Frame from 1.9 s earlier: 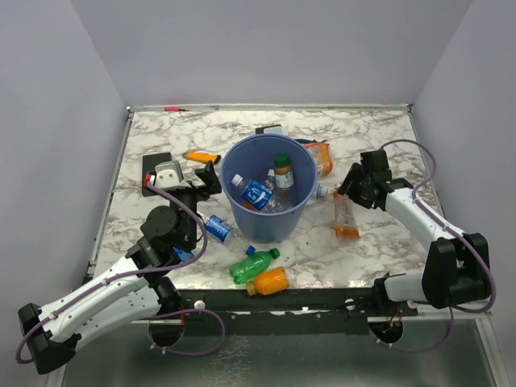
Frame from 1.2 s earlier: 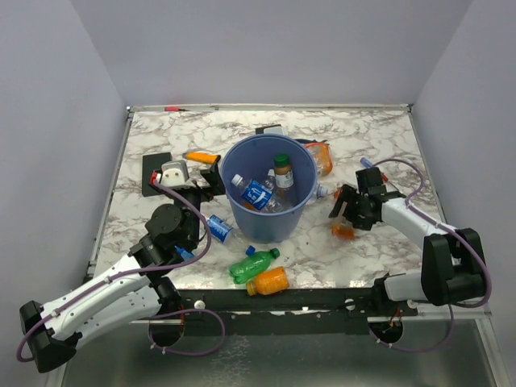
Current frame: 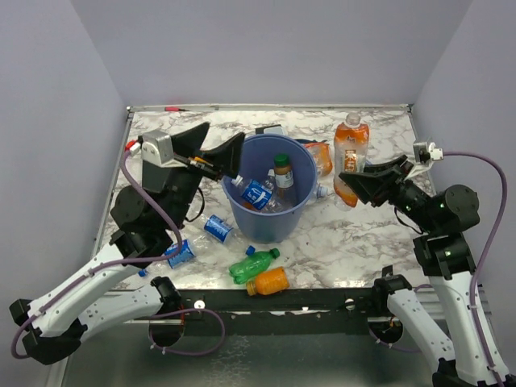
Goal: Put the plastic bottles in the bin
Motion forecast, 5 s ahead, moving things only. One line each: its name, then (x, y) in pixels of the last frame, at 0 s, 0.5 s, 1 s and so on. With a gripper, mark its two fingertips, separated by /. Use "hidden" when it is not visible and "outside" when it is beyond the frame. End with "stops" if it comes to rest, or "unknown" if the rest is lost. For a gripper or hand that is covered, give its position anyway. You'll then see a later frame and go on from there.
slim orange-label bottle: (351, 160) (340, 169) (338, 174) (325, 166) (257, 116) (251, 147) (252, 150) (257, 144) (278, 189) (276, 193) (276, 193)
robot's left gripper: (212, 123)/(245, 133) (332, 132)/(342, 165) (343, 141)/(346, 159) (340, 137)/(344, 150) (236, 89)/(251, 92) (238, 120)/(252, 122) (245, 126)/(258, 129) (246, 120)/(259, 123) (278, 169)/(288, 173) (268, 171)/(292, 183) (206, 139)/(240, 141)
robot's right gripper: (342, 171)/(347, 166) (336, 184)/(337, 176) (334, 189)/(335, 180) (335, 194)/(337, 165) (345, 172)/(360, 157) (343, 174)/(359, 167) (342, 175)/(359, 169) (341, 176)/(358, 170) (339, 177)/(356, 173) (335, 178)/(352, 176) (336, 175)/(355, 183)

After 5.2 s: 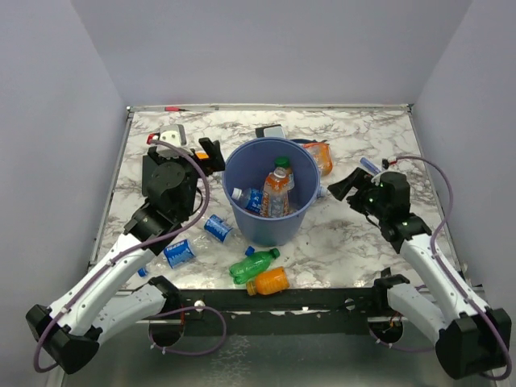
clear bottle with white cap: (303, 196) (304, 196) (305, 196) (308, 196) (326, 205) (342, 208) (341, 221) (328, 227) (330, 236) (325, 238) (322, 234)
robot's left gripper: (184, 146)/(217, 141) (165, 171)/(195, 160) (165, 169)/(195, 158) (166, 169)/(196, 158) (167, 169)/(197, 157) (170, 169)/(199, 158) (171, 168)/(201, 158) (172, 168)/(202, 158) (173, 168)/(203, 158) stops
robot's right gripper: (330, 187)/(347, 197) (322, 189)/(333, 203) (321, 184)/(326, 194) (329, 186)/(332, 191) (356, 187)/(362, 191) (370, 187)/(378, 190) (357, 204)/(365, 205) (338, 203)/(349, 205) (333, 201)/(353, 211) (329, 226)/(345, 242) (325, 218)/(338, 228)

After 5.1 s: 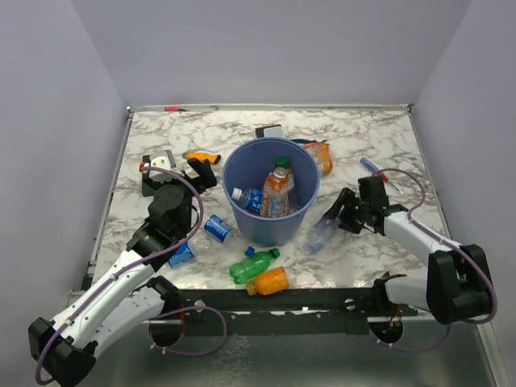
clear bottle with white cap: (322, 233) (315, 234) (313, 231) (322, 227) (331, 212) (323, 188) (316, 164) (310, 151) (300, 154) (292, 155) (301, 162)
robot's left gripper: (177, 168)/(206, 159) (177, 168)/(207, 159) (178, 168)/(207, 159) (178, 169)/(208, 159) (177, 169)/(206, 159) (177, 141)/(208, 137) (269, 109)/(289, 128) (299, 116)/(310, 137) (308, 131)/(312, 142) (298, 133)/(302, 141) (313, 144)/(320, 150)
robot's right gripper: (324, 216)/(338, 225) (309, 223)/(331, 233) (309, 227)/(323, 233) (324, 228)/(332, 231) (345, 199)/(352, 203) (337, 149)/(343, 146) (313, 149)/(318, 142) (309, 153)/(313, 146) (300, 156)/(303, 149) (323, 160)/(343, 135) (368, 161)/(393, 157)

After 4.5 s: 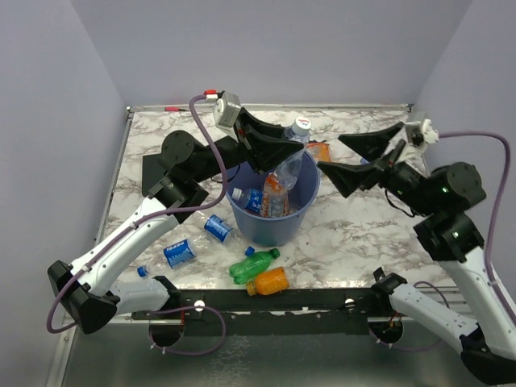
slim orange-label bottle: (275, 194) (275, 196) (268, 201) (262, 204) stops
clear bottle with white cap: (292, 155) (301, 162) (292, 169) (286, 173) (287, 172) (288, 172) (290, 174) (289, 175) (267, 173) (262, 175) (281, 177)
robot's left gripper: (298, 132)/(302, 140) (314, 143)/(320, 150) (293, 154)/(301, 158) (286, 155)/(296, 159) (255, 137)/(286, 148) (283, 127)/(314, 137) (288, 137)/(310, 143) (286, 140)/(304, 146) (276, 132)/(285, 134) (255, 147)/(264, 150) (276, 151)/(284, 154)
robot's right gripper: (322, 160)/(341, 135) (368, 161)/(393, 156) (360, 165)/(384, 164) (356, 165)/(380, 164) (353, 165)/(377, 165) (345, 164)/(370, 165) (348, 167)/(372, 167) (349, 169)/(374, 169) (349, 169)/(374, 169) stops

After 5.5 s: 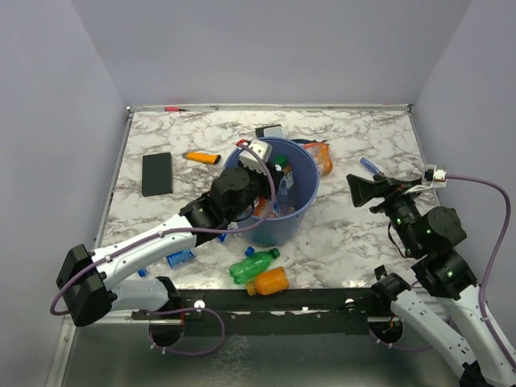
clear bottle with white cap: (281, 189) (265, 190) (257, 181) stops
large crushed orange-label bottle: (316, 159) (316, 159) (316, 159) (316, 159) (316, 160) (317, 170) (318, 194) (321, 195) (321, 195) (320, 207) (319, 208)
robot's left gripper: (272, 168)/(283, 172) (248, 136)/(281, 148) (176, 161)/(212, 156) (157, 176)/(191, 166) (162, 175)/(196, 166) (168, 174)/(202, 167) (171, 173)/(205, 167) (173, 174)/(206, 168) (174, 174)/(207, 168) (176, 175)/(209, 169) (180, 176)/(212, 171)
robot's right gripper: (349, 173)/(374, 174) (349, 173)/(373, 173) (337, 173)/(363, 182) (335, 175)/(350, 192) (324, 147)/(341, 161) (322, 157)/(333, 165) (327, 184)/(336, 193) (336, 148)/(351, 160) (320, 155)/(333, 163) (320, 189)/(333, 197) (323, 191)/(338, 199)

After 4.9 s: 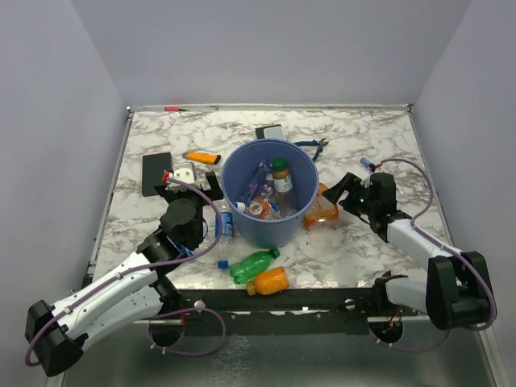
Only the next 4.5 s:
large crushed orange-label bottle: (319, 208) (319, 208) (317, 207) (347, 162) (349, 155) (335, 169) (328, 174) (317, 167) (263, 144) (272, 172)
robot's left gripper: (180, 176)/(213, 171) (178, 176)/(211, 171) (177, 175)/(210, 170) (172, 171)/(205, 163) (201, 92)/(233, 96) (315, 106)/(327, 127) (317, 119)/(325, 143) (326, 130)/(328, 136) (255, 111)/(264, 116) (274, 147)/(281, 152)
robot's right gripper: (324, 193)/(339, 201) (321, 199)/(333, 206) (322, 201)/(326, 204) (359, 166)/(364, 168) (361, 157)/(367, 153) (348, 169)/(351, 162) (347, 162)/(350, 156) (342, 168)/(351, 152) (358, 157)/(379, 150) (351, 164)/(371, 164)

